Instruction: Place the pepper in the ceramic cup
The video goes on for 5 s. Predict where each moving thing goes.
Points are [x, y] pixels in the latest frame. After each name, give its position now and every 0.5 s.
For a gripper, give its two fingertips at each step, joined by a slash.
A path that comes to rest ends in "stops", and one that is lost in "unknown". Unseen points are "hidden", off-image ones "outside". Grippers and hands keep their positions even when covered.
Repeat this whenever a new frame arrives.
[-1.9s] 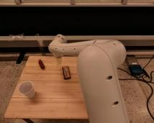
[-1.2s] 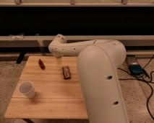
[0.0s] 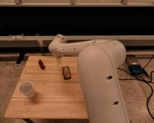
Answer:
robot's right gripper: [56, 51]/[60, 65] [55, 50]/[60, 63] [53, 49]/[60, 61] [53, 49]/[60, 61] [54, 49]/[60, 61] [54, 49]/[60, 61] [57, 45]/[59, 58] [59, 40]/[60, 54] [57, 33]/[57, 46] [56, 31]/[55, 44] [57, 31]/[55, 44]

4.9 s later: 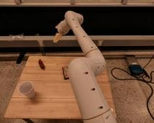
robot's right gripper: [56, 31]/[55, 44] [57, 31]/[55, 44] [57, 31]/[55, 44] [57, 32]/[55, 45] [55, 34]/[52, 47] [55, 36]/[50, 49] [55, 39]/[49, 51] [52, 45]/[46, 56] [46, 49]/[42, 60] [43, 52]/[39, 63] [41, 56]/[38, 66]

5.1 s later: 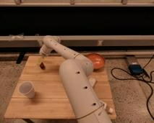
dark red pepper: [42, 64] [42, 64] [42, 64] [42, 65] [41, 64] [42, 62] [43, 60] [45, 59] [37, 60] [33, 62] [33, 63]
robot's right gripper: [41, 56]/[38, 67] [40, 58]/[37, 69] [41, 61]/[38, 72] [42, 62]/[40, 72] [43, 65]/[43, 68] [44, 64]/[44, 65] [46, 62]/[46, 63] [49, 61]/[49, 62] [43, 61]/[43, 62] [38, 64]/[39, 65] [39, 64]/[39, 65]

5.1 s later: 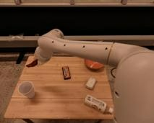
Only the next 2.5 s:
dark red pepper: [33, 64] [28, 73] [24, 82] [24, 87] [28, 87] [28, 85]
robot's right gripper: [38, 64]/[39, 65] [34, 72]/[35, 73] [29, 81]/[30, 82] [27, 86]/[28, 87] [33, 85]/[34, 86] [30, 82]/[36, 88]

